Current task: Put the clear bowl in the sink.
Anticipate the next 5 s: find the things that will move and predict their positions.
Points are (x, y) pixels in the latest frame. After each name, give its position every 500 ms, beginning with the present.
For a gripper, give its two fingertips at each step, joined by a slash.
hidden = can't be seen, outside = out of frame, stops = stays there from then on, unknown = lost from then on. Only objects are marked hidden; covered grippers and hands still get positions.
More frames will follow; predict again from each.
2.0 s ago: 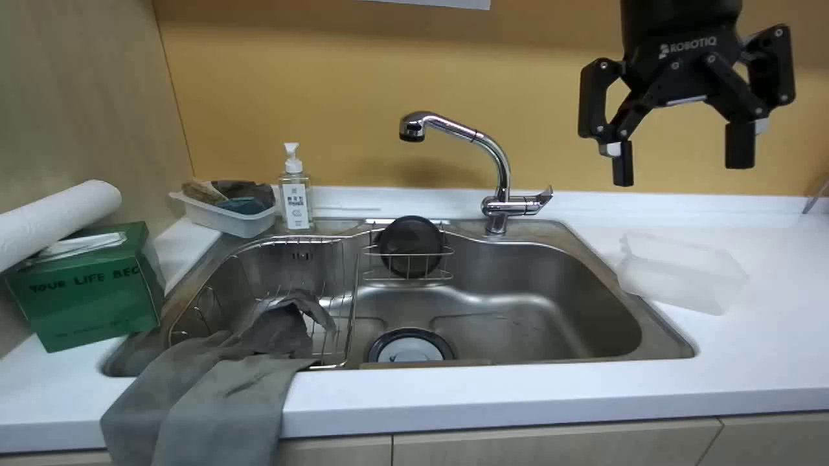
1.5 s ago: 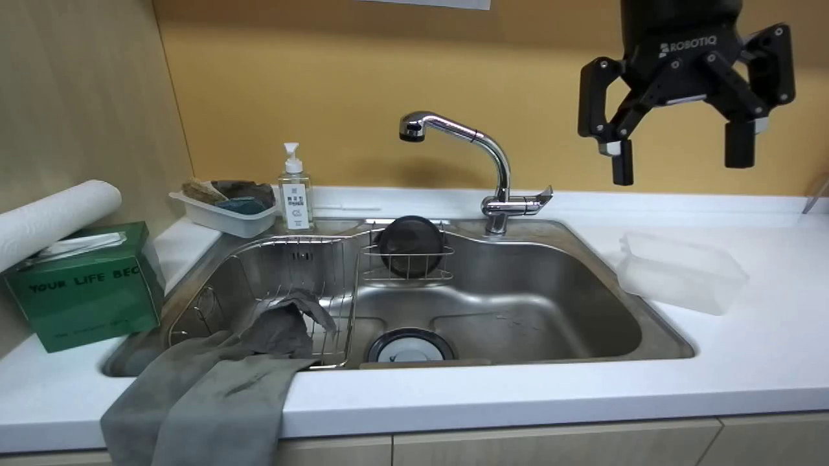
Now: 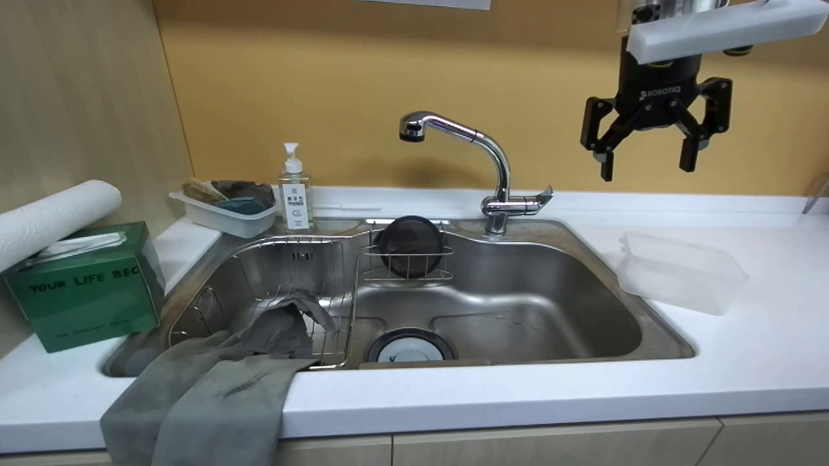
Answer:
clear plastic container: (681, 273) (681, 273) (681, 273) (681, 273) (681, 273) (681, 273) (683, 274) (686, 274) (688, 268) (669, 244) (625, 233)
gripper: (681, 168)/(608, 176) (671, 174)/(602, 180) (675, 199)/(614, 195) (668, 228)/(610, 222) (665, 234)/(608, 228) (663, 249)/(608, 242) (651, 251)/(608, 244) (639, 253)/(623, 250) (634, 249)/(626, 248) (627, 222)/(619, 222) (569, 229)/(562, 230)

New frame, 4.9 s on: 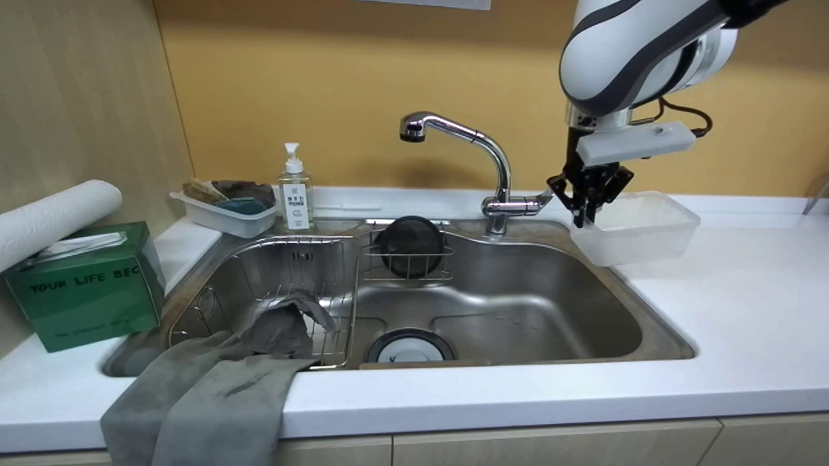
clear plastic container: (635, 229) (597, 242) (574, 251) (552, 264) (538, 274) (523, 285) (515, 295) (510, 304) (504, 308) stops
gripper: (586, 223)/(579, 224) (541, 242)/(534, 245) (537, 250)/(530, 252) (509, 264)/(503, 266) (491, 273)/(485, 276) (488, 286)/(483, 288) (487, 298)/(482, 300) (483, 307)/(478, 310) (478, 311)/(473, 313) stops

